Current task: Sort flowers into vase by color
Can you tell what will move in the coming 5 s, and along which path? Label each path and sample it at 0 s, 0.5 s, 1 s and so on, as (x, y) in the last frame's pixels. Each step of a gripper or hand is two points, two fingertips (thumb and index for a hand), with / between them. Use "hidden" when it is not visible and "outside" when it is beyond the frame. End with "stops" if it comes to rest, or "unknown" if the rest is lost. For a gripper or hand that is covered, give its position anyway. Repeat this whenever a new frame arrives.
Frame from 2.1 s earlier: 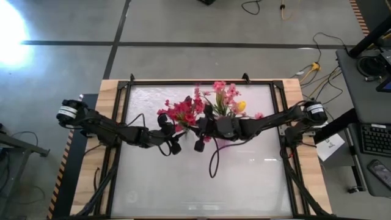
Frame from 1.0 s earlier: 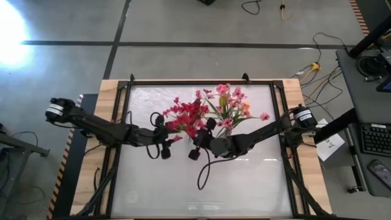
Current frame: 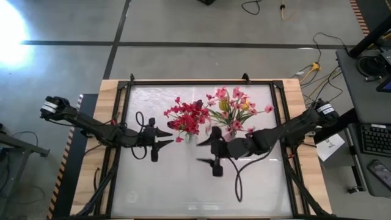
robot's left gripper: (173, 136)/(173, 140) (173, 136)/(174, 141) (174, 136)/(174, 141) (174, 136)/(174, 141) (174, 137)/(174, 141) (169, 134)/(169, 139) (164, 132)/(165, 136) (161, 130)/(161, 135) (157, 129)/(156, 131) (155, 126)/(155, 126) (157, 129)/(157, 129)
robot's right gripper: (196, 156)/(197, 144) (233, 187)/(221, 176) (246, 114)/(245, 104) (258, 70)/(259, 67) (273, 75)/(273, 75) (260, 101)/(260, 101) (250, 121)/(250, 121) (248, 128)/(248, 128) stops

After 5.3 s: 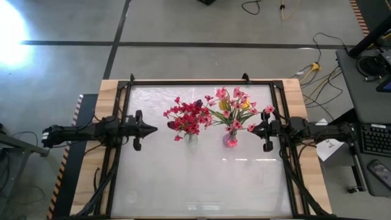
black smartphone: (381, 173) (381, 173) (381, 173) (381, 173) hidden hidden hidden hidden (389, 166) stops
human hand: outside outside outside (379, 189)/(374, 169) outside outside outside outside (381, 163)/(389, 166) (381, 163)/(389, 166) (383, 166)/(389, 167)

